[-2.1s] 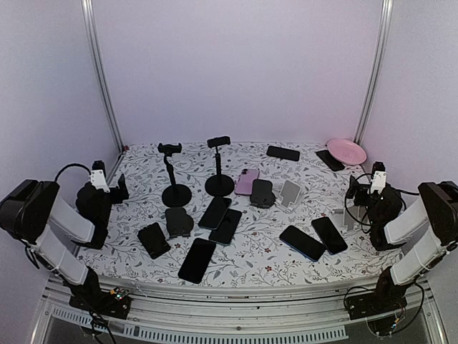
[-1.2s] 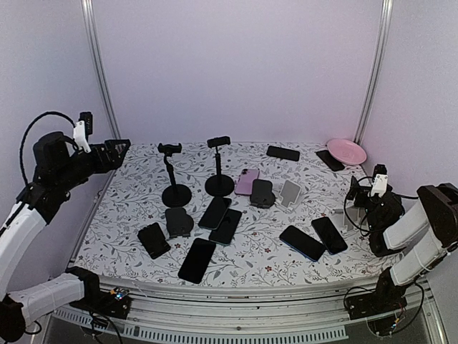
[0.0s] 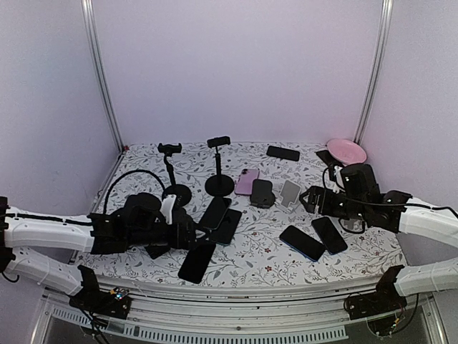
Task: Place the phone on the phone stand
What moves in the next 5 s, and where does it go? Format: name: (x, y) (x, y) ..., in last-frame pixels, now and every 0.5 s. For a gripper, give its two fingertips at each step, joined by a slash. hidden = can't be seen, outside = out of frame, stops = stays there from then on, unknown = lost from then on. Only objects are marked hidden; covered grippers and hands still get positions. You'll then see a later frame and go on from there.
silver phone stand: (348, 217) hidden (348, 217) (348, 217) (348, 217) hidden hidden (314, 200) stops
black folding phone stand: (154, 240) (150, 240) (145, 240) stops
dark grey round-base phone stand: (179, 222) (175, 220) (172, 217) stops
robot's left gripper: (188, 231)/(209, 233) (184, 231)/(203, 224) (178, 229)/(197, 222) (185, 227)/(205, 224) (183, 226)/(203, 222) (182, 226)/(202, 223) (181, 227)/(202, 224) (180, 229)/(201, 226) (179, 228)/(199, 225) stops
robot's right gripper: (301, 197)/(325, 202) (284, 218)/(309, 222) (256, 214)/(281, 217) (280, 214)/(305, 218) (333, 205)/(356, 217) (324, 216)/(346, 227) (295, 198)/(316, 208) (307, 196)/(330, 204) (306, 194)/(328, 193) (303, 191)/(324, 187) (308, 184)/(329, 183)

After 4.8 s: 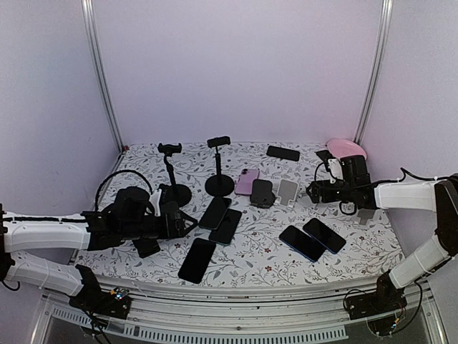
robot's right gripper: (307, 190)/(329, 188) (305, 180)/(323, 180) (307, 185)/(324, 187) (310, 194)/(329, 196) (309, 196)/(331, 194) (309, 196)/(327, 194) (306, 201)/(325, 199) (309, 202)/(325, 200) (308, 204)/(324, 204) (307, 206)/(324, 207) (302, 212)/(324, 213)

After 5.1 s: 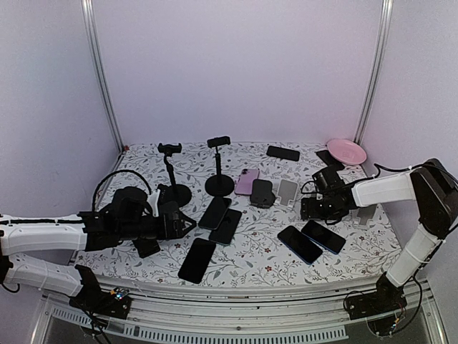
robot's right gripper: (301, 213)/(324, 214) (307, 204)/(331, 207) (307, 198)/(329, 200) (305, 199)/(326, 201) (305, 198)/(322, 198) (303, 200)/(320, 201) (303, 202)/(320, 203) (303, 203)/(320, 205) (303, 204)/(320, 206) (297, 216)/(322, 217) (306, 224)/(331, 226)

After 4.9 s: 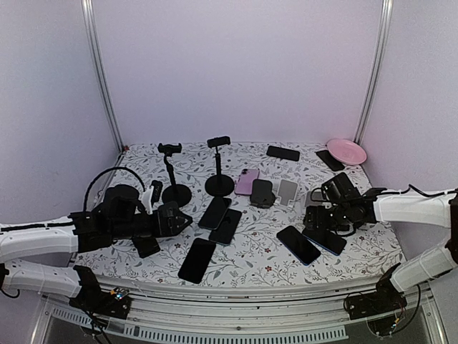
black phone: (324, 238) (321, 240) (317, 242) (306, 244) (301, 244) (294, 243) (303, 241) (305, 240) (303, 241) (307, 248) (312, 240)
black phone with blue edge: (298, 245) (297, 245) (294, 246) (282, 243) (277, 242) (272, 242) stops
robot's right gripper: (304, 221)/(330, 223) (318, 226)/(342, 234) (305, 239)/(329, 244) (292, 245)/(319, 248) (292, 241)/(319, 243) (276, 238)/(304, 239) (294, 242)/(322, 243) (285, 237)/(313, 235) (288, 231)/(310, 230) (293, 237)/(312, 236) (301, 227)/(320, 228)

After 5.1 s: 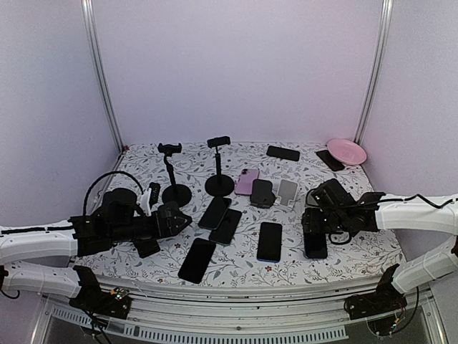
black phone: (314, 236) (314, 216) (313, 194) (313, 192) (312, 192) (311, 192) (312, 193) (312, 195) (309, 201) (307, 239) (306, 245)
robot's right gripper: (304, 221)/(323, 223) (310, 186)/(331, 192) (313, 174)/(333, 179) (307, 176)/(328, 178) (309, 178)/(329, 180) (310, 179)/(330, 182) (310, 180)/(329, 183) (309, 179)/(328, 183) (306, 182)/(328, 185) (297, 178)/(325, 182) (305, 201)/(330, 212)

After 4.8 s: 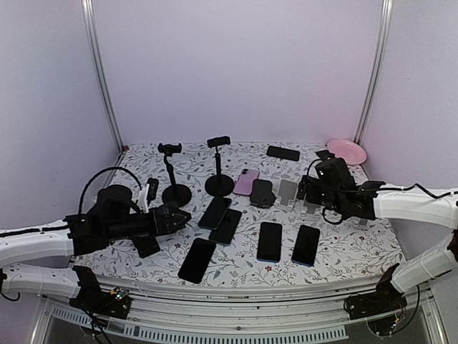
black phone: (306, 245) (306, 245) (306, 245) (306, 245) (306, 245) (304, 246) (301, 239) (300, 237) stops
robot's left gripper: (173, 222)/(191, 217) (175, 222)/(192, 217) (175, 222)/(192, 217) (172, 222)/(190, 218) (160, 220)/(181, 217) (161, 221)/(182, 219) (162, 221)/(183, 218) stops
robot's right gripper: (300, 185)/(327, 192) (303, 221)/(329, 232) (297, 225)/(321, 235) (300, 226)/(321, 233) (300, 227)/(320, 233) (300, 228)/(319, 233) (303, 203)/(322, 207) (293, 204)/(318, 205) (284, 232)/(309, 228) (283, 229)/(306, 224) (277, 230)/(299, 224)

